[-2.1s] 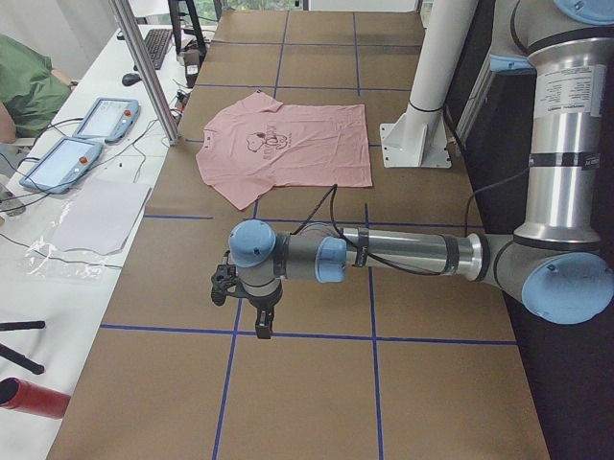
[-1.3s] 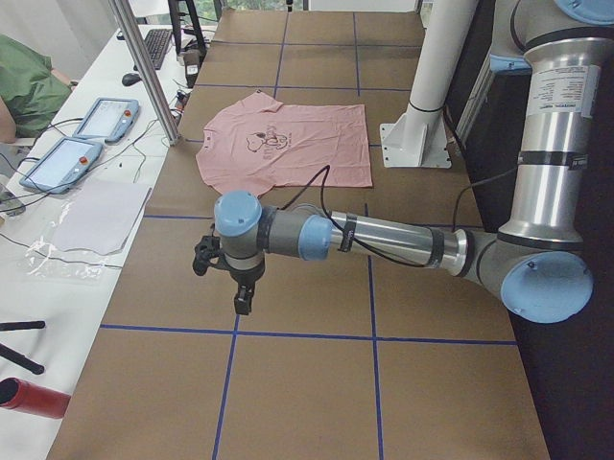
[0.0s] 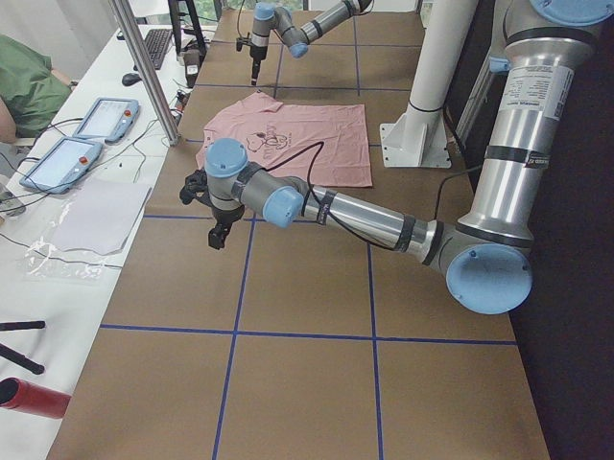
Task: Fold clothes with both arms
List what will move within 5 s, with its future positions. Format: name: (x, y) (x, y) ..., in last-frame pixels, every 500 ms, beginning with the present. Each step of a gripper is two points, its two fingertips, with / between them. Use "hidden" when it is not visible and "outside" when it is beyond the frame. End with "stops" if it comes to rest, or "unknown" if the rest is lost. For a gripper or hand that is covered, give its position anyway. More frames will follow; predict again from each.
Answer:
robot's left gripper: (221, 245)/(237, 219) (221, 244)/(236, 217) (221, 244)/(236, 217) (221, 243)/(235, 217) (221, 243)/(235, 217) (220, 243)/(235, 216) (220, 242)/(235, 215) (218, 240)/(233, 213) (221, 227)/(234, 202) (240, 209)/(245, 187) (243, 208)/(245, 189)
robot's right gripper: (254, 86)/(255, 77) (258, 95)/(259, 85) (259, 97)/(259, 88) (259, 96)/(259, 91) (257, 94)/(257, 94) (254, 101)/(254, 101) (249, 115)/(249, 115) (246, 121)/(245, 117) (249, 117)/(250, 107) (257, 91)/(261, 78) (264, 67)/(264, 55)

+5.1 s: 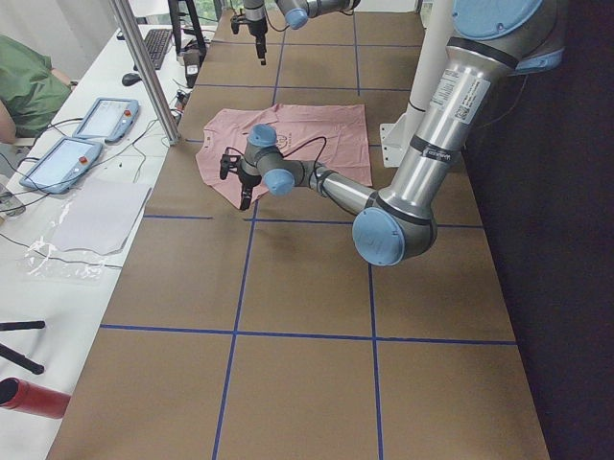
robot's left gripper: (242, 209)/(245, 190) (240, 216)/(242, 196) (243, 215)/(245, 196) (244, 215)/(246, 197) (243, 211)/(245, 200) (243, 203)/(243, 203) (238, 174)/(238, 174) (239, 145)/(239, 145) (242, 141)/(242, 136) (248, 146)/(247, 128) (266, 156)/(267, 138)
robot's right gripper: (264, 66)/(265, 54) (266, 65)/(266, 54) (266, 65)/(266, 54) (266, 65)/(266, 54) (266, 65)/(266, 54) (266, 64)/(266, 54) (265, 64)/(266, 53) (266, 64)/(267, 53) (267, 64)/(267, 53) (270, 63)/(270, 53) (291, 72)/(293, 63)

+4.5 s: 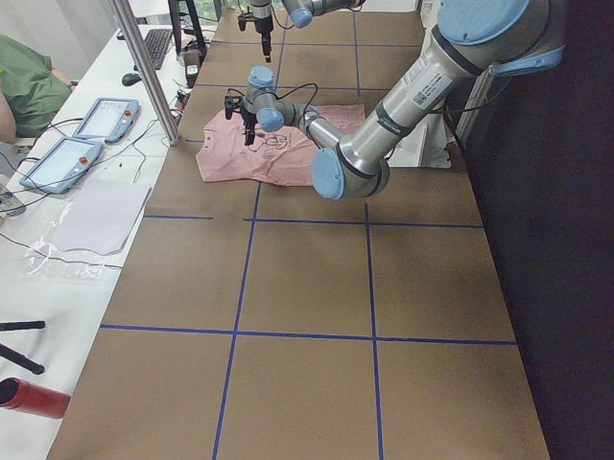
robot's left gripper: (248, 146)/(247, 128) (266, 156)/(267, 138) (277, 163)/(280, 144) (279, 166)/(282, 148) (280, 168)/(283, 149) (281, 164)/(284, 145) (281, 164)/(284, 145) (281, 165)/(284, 146) (296, 168)/(294, 148) (344, 175)/(335, 158) (370, 185)/(359, 170)
robot's right gripper: (270, 63)/(270, 53) (291, 72)/(293, 63) (327, 90)/(329, 81) (352, 107)/(353, 97) (356, 111)/(357, 100) (359, 112)/(360, 101) (361, 111)/(361, 104) (361, 108)/(361, 108) (359, 107)/(359, 107) stops

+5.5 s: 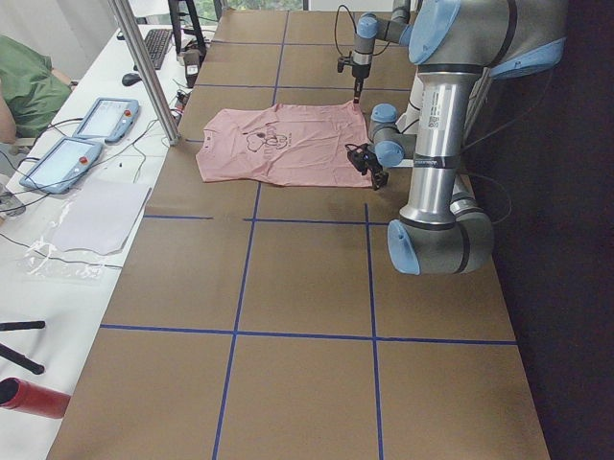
pink T-shirt: (286, 146) (286, 146) (286, 146) (286, 146) (287, 145) (296, 142) (300, 141) (295, 142) (289, 144) (284, 145) (279, 145)
robot's left gripper: (376, 189)/(364, 175) (375, 190)/(364, 177) (373, 190)/(365, 180) (368, 187)/(368, 186) (368, 178)/(368, 178) (371, 170)/(371, 170) (387, 157)/(387, 156) (381, 151)/(381, 151) (335, 154)/(335, 153) (282, 158)/(282, 158) (251, 173)/(251, 173)
robot's right gripper: (356, 104)/(356, 104) (355, 103)/(355, 103) (355, 103)/(355, 103) (355, 102)/(355, 102) (354, 101)/(354, 100) (360, 89)/(360, 89) (380, 78)/(380, 78) (364, 82)/(364, 82) (316, 85)/(316, 85) (279, 88)/(279, 88) (258, 94)/(258, 93)

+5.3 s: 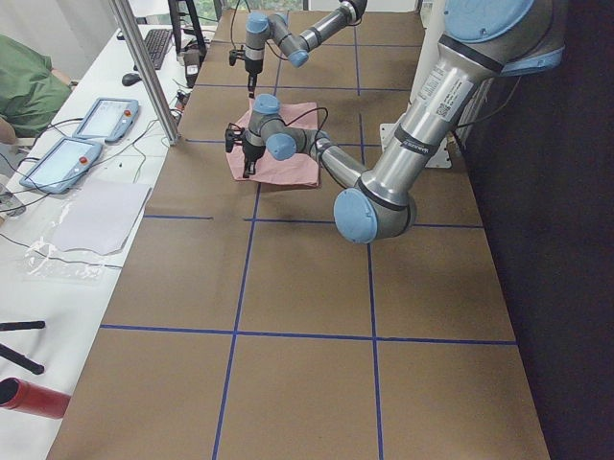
robot's left gripper: (246, 178)/(246, 178) (241, 181)/(241, 181) (239, 180)/(239, 180) (239, 178)/(239, 178) (239, 179)/(239, 167) (247, 166)/(246, 147) (252, 157)/(251, 138) (257, 158)/(255, 138) (258, 156)/(257, 136) stops
robot's right gripper: (252, 98)/(252, 98) (250, 99)/(250, 99) (248, 98)/(248, 98) (248, 99)/(248, 99) (249, 102)/(251, 96) (270, 103)/(274, 94) (292, 104)/(296, 96) (300, 109)/(304, 100) (305, 111)/(308, 101) (310, 109)/(311, 105) (315, 104)/(315, 104)

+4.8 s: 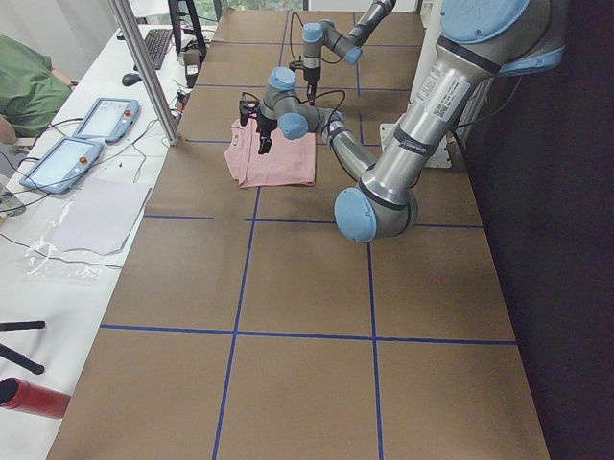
pink T-shirt: (273, 145) (292, 136) (311, 128) (330, 120) stops
robot's left gripper: (260, 154)/(259, 134) (262, 150)/(261, 130) (265, 149)/(264, 129) (272, 148)/(270, 128) (309, 153)/(300, 136) (346, 158)/(334, 145) (350, 162)/(338, 149) (347, 164)/(336, 151) (344, 164)/(333, 152) (342, 164)/(332, 154) (337, 160)/(336, 158)
robot's right gripper: (312, 106)/(312, 106) (326, 102)/(326, 102) (367, 95)/(367, 95) (393, 94)/(392, 90) (370, 89)/(369, 81) (349, 81)/(351, 74) stops

